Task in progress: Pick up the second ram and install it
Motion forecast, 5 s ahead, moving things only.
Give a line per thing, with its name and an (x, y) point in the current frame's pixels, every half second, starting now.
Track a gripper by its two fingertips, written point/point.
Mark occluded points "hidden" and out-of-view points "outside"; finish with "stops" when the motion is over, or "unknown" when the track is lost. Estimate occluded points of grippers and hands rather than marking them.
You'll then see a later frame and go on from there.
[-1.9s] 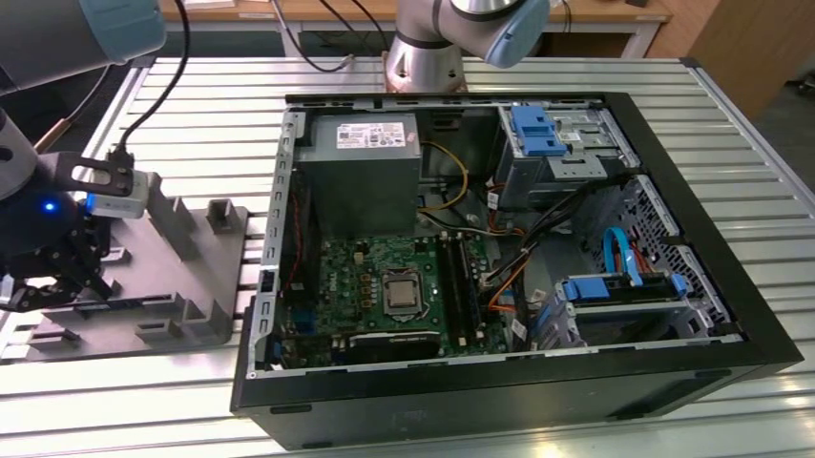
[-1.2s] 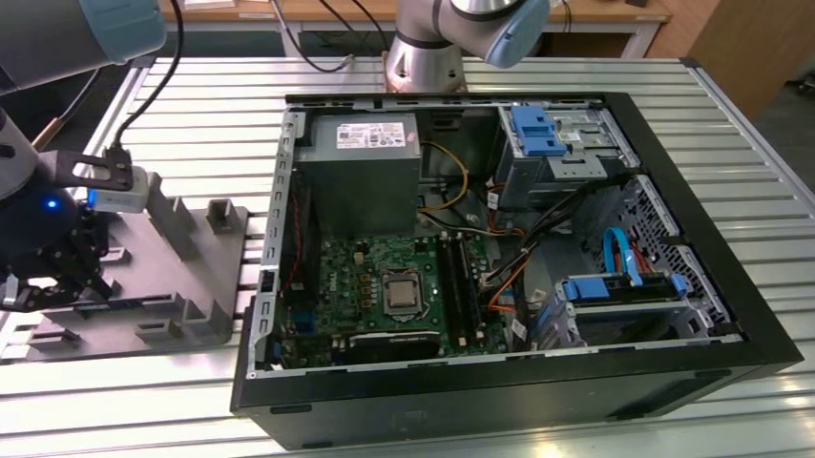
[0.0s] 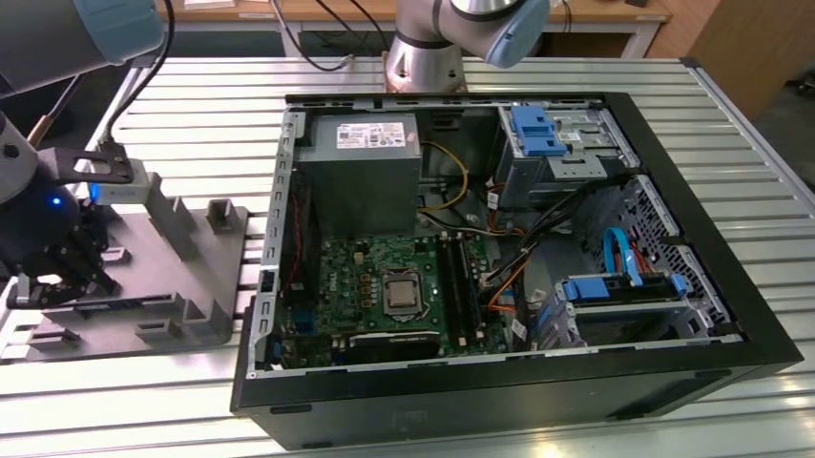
gripper: (107, 305)/(107, 306) (109, 305)/(108, 305) (109, 305)/(108, 306) (112, 297)/(105, 314) (114, 296)/(105, 318) (114, 298)/(107, 320) (118, 301)/(111, 323) (122, 305)/(116, 327) (125, 308)/(118, 329) (125, 308)/(118, 329) (123, 314)/(121, 322)

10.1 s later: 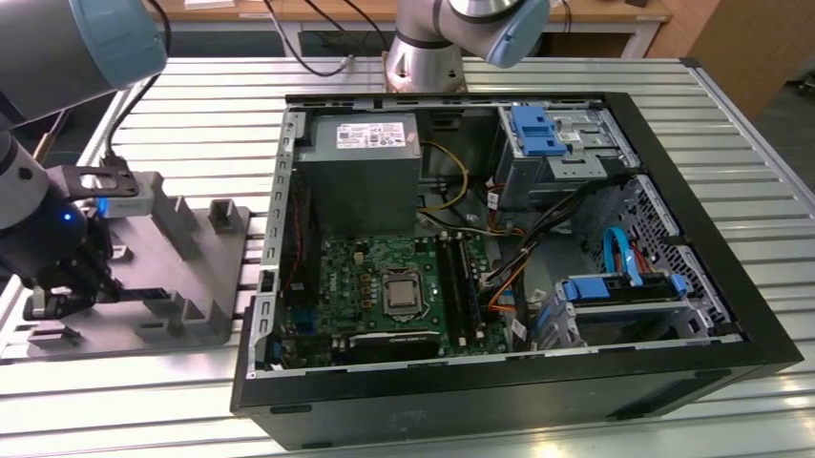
RAM stick: (110, 296) (109, 295) (108, 294) (107, 293) (105, 291) (103, 288) (101, 287) stops
gripper: (114, 310)/(113, 313) (113, 309)/(112, 312) (112, 308)/(111, 311) (110, 307)/(109, 310) (108, 304)/(107, 308) (106, 303)/(105, 306) (104, 302)/(103, 305) stops

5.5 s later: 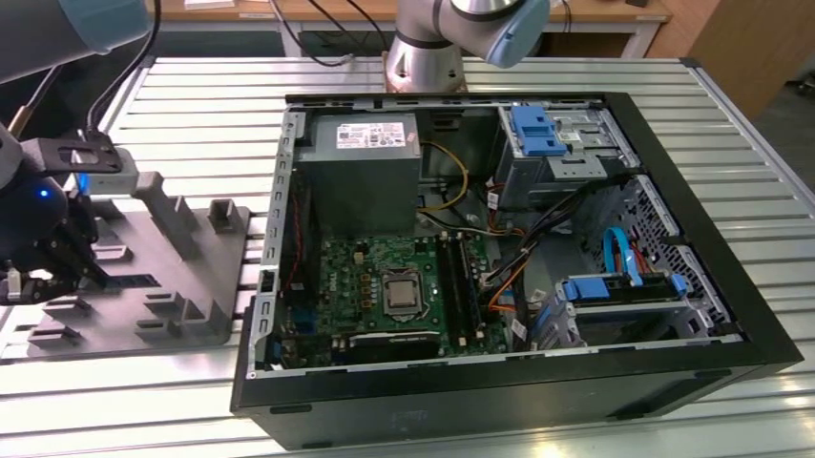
gripper: (99, 298)/(98, 301) (98, 296)/(97, 300) (96, 295)/(95, 298) (95, 294)/(94, 297) (94, 293)/(92, 296) (93, 292)/(91, 295) (92, 291)/(91, 295) (91, 290)/(90, 294) stops

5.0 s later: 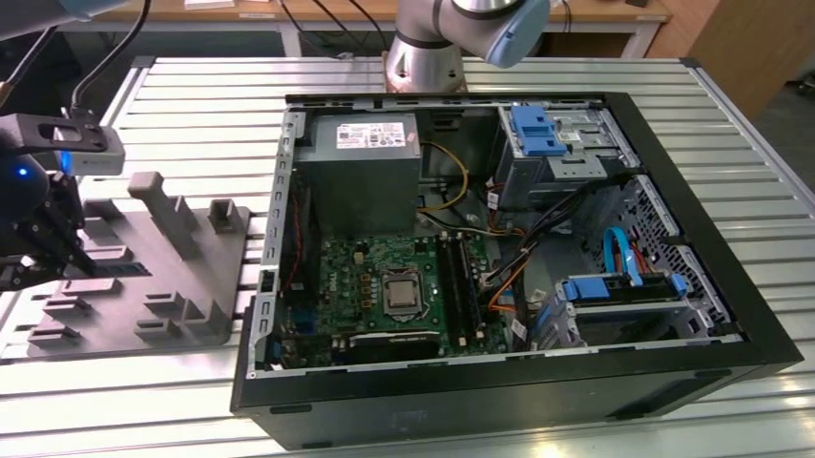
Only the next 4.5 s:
RAM stick: (85, 271) (82, 268) (78, 264) (70, 256) (57, 244) (44, 231) (30, 217) (18, 202) stops
gripper: (86, 286)/(85, 290) (82, 283)/(81, 287) (77, 279)/(76, 283) (68, 272)/(67, 275) (53, 259)/(52, 263) (37, 246)/(35, 249) (20, 232)/(18, 235) (6, 219)/(4, 223) stops

